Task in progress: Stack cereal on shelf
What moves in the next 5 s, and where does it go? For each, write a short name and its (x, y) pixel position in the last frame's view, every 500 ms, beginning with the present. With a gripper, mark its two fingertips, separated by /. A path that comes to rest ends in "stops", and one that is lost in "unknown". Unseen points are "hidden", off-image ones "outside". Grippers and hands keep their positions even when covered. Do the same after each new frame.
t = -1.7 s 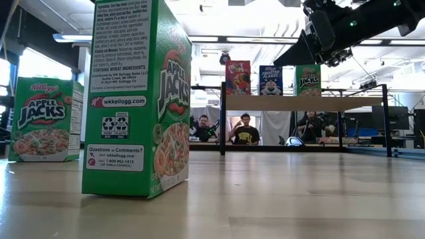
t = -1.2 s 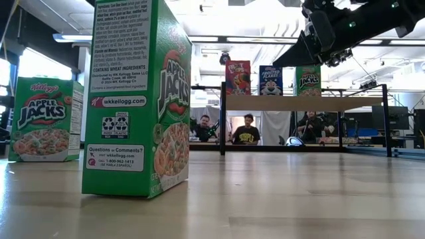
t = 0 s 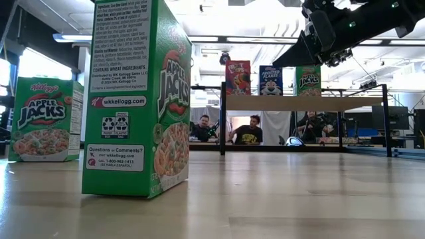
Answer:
robot's left gripper: (161, 106)/(158, 109) (160, 98)/(157, 102) (162, 97)/(159, 101) (167, 97)/(163, 102) (167, 103)/(163, 108) (158, 113)/(153, 116) (154, 111)/(151, 113) (155, 100)/(152, 102) (155, 99)/(153, 102) (154, 109)/(152, 111) (154, 110)/(152, 111)

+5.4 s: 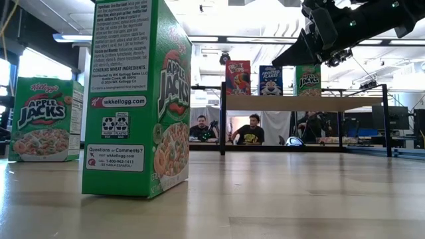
blue Frosted Flakes box: hidden hidden (219, 99) (238, 115) (236, 123) (234, 126) (234, 126) (234, 126) (234, 126) (239, 111) (247, 85)
robot's left gripper: (154, 101)/(153, 101) (165, 76)/(162, 73) (206, 74)/(204, 70) (224, 91)/(224, 88) (227, 94)/(225, 93) (221, 65)/(220, 61) (206, 41)/(207, 34) (190, 53)/(191, 46) (181, 61)/(181, 56) (175, 68)/(174, 62) (174, 70)/(173, 64)
robot's right gripper: (272, 62)/(272, 62) (272, 60)/(272, 60) (271, 59)/(271, 59) (271, 60)/(271, 60) (271, 60)/(272, 62) (271, 57)/(273, 65) (261, 41)/(264, 52) (235, 67)/(238, 75) (229, 98)/(232, 100) (233, 101)/(235, 104) (239, 88)/(240, 92)

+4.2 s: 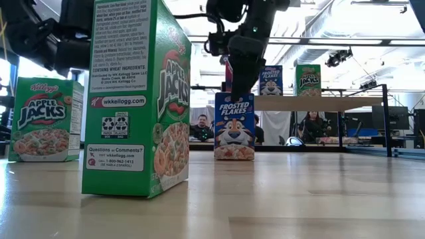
blue Frosted Flakes box: (234, 126) (242, 100) (250, 74) (259, 56) (269, 67) (274, 75) (276, 79) stops
robot's left gripper: (176, 63)/(176, 57) (174, 68)/(174, 62) stops
robot's right gripper: (233, 101)/(236, 104) (235, 101)/(236, 104) (244, 58)/(245, 62) (261, 42)/(260, 43) (268, 49)/(268, 50) (276, 64)/(276, 65) (278, 66)/(278, 65) (275, 57)/(275, 56) (292, 58)/(293, 58) (291, 78)/(291, 78) (291, 74)/(291, 74)

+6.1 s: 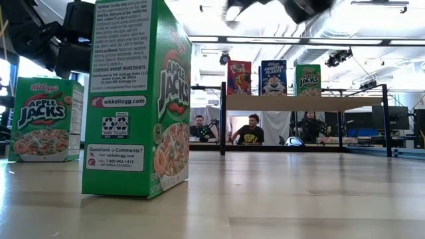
green Apple Jacks box: (138, 95) (139, 95) (140, 95) (140, 95) (140, 95) (146, 93) (147, 84) (176, 66) (226, 44) (281, 48) (311, 62)
robot's left gripper: (175, 68)/(175, 68) (175, 66)/(175, 66) (174, 65)/(174, 65) (174, 64)/(174, 64) (174, 64)/(174, 64) (174, 64)/(174, 64) (174, 64)/(174, 64) (171, 69)/(171, 69) (160, 62)/(160, 62) (159, 62)/(159, 62) (168, 43)/(168, 43)
robot's right gripper: (222, 20)/(226, 23) outside/(174, 29) (115, 0)/(178, 35) (146, 4)/(216, 31) (115, 24)/(186, 54) (136, 48)/(193, 69) (142, 46)/(183, 62) (202, 40)/(228, 51) (231, 23)/(238, 32) (281, 31)/(281, 36) (309, 48)/(308, 49)

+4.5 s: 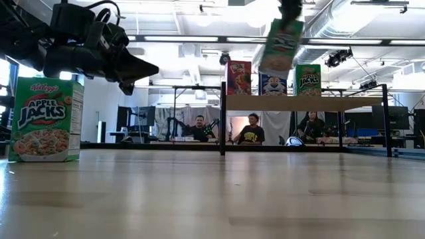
green Apple Jacks box: (281, 48) (311, 62) (311, 74) (310, 77) stops
robot's left gripper: (159, 62)/(159, 62) (168, 43)/(168, 43) (172, 39)/(172, 39) (171, 38)/(171, 38) (171, 38)/(171, 38) (171, 38)/(171, 38) (171, 38)/(171, 38) (171, 38)/(171, 38) (172, 38)/(172, 38) (174, 40)/(174, 40) (149, 58)/(147, 55)
robot's right gripper: (281, 31)/(281, 36) (309, 48)/(308, 49) (310, 62)/(308, 62) (311, 62)/(309, 62) (300, 47)/(301, 48) (306, 67)/(307, 67) (306, 85)/(306, 85) (307, 83)/(307, 83) (309, 82)/(309, 82) (291, 69)/(291, 69) (280, 73)/(280, 73)

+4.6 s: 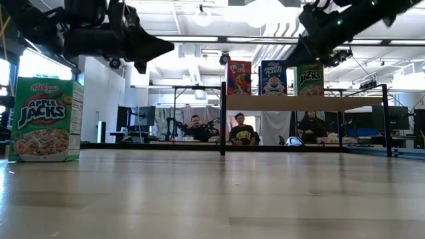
green Apple Jacks box: (46, 119) (46, 119) (46, 119) (47, 119) (71, 111) (111, 96) (161, 97) (218, 109) (229, 116) (228, 121) (228, 125)
robot's left gripper: (174, 39)/(174, 39) (128, 57)/(124, 50) (61, 65)/(51, 50) (44, 81)/(29, 73) (47, 91)/(33, 84) (76, 78)/(69, 70) (176, 64)/(173, 57) (218, 82)/(217, 78) (228, 93)/(227, 89) (235, 81)/(233, 73) (217, 37)/(216, 22)
robot's right gripper: (282, 66)/(282, 66) (280, 73)/(280, 73) (279, 71)/(279, 71) (279, 69)/(279, 69) (279, 69)/(279, 69) (278, 68)/(278, 68) (283, 53)/(283, 53) (286, 51)/(286, 51) (287, 54)/(287, 54) (289, 56)/(289, 65) (272, 48)/(271, 64)

